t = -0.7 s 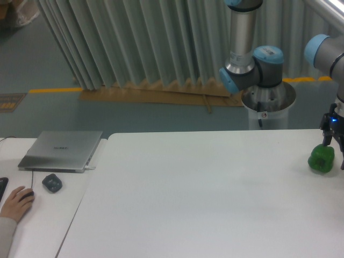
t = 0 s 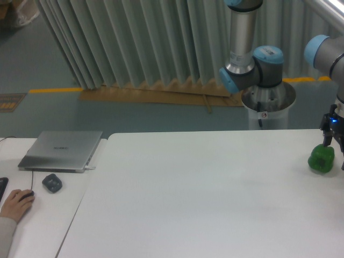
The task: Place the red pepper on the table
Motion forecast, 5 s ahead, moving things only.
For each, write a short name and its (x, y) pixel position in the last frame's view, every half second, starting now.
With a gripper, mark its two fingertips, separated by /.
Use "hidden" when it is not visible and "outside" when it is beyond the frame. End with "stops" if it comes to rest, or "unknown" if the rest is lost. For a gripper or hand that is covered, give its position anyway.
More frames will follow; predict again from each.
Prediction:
gripper: outside/(328, 145) outside/(334, 144) outside outside outside outside outside outside outside outside outside

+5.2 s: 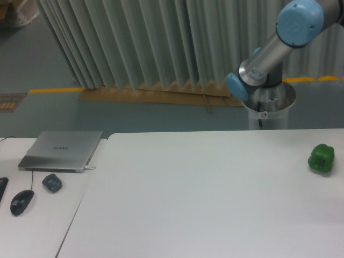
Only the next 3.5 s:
red pepper: hidden hidden hidden hidden (338, 175) (325, 179) (314, 182) (314, 184)
gripper: outside outside outside outside outside/(333, 169) (327, 194)/(317, 183) (330, 197)/(319, 184) (339, 193)/(317, 172)

